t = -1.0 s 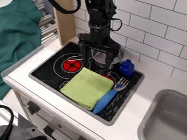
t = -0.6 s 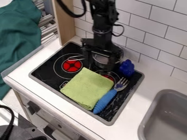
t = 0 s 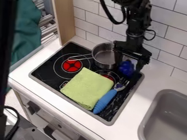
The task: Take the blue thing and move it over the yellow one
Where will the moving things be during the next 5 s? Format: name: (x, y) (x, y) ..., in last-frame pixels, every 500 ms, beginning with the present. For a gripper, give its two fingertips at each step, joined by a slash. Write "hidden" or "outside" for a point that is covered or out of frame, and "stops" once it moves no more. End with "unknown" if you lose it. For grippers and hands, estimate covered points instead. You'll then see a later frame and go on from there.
blue toy berry cluster: (127, 68) (128, 68) (127, 69) (123, 65) (109, 57) (89, 66) (68, 76) (76, 78) (83, 80) stops
black robot gripper: (117, 66)/(137, 73) (118, 71)/(136, 78) (117, 73)/(134, 80) (114, 71)/(128, 77) (100, 65)/(115, 70) (79, 74)/(94, 79) (58, 84)/(74, 89) (65, 86)/(81, 92) (72, 88)/(88, 95) (65, 74)/(88, 81) (66, 65)/(88, 73)

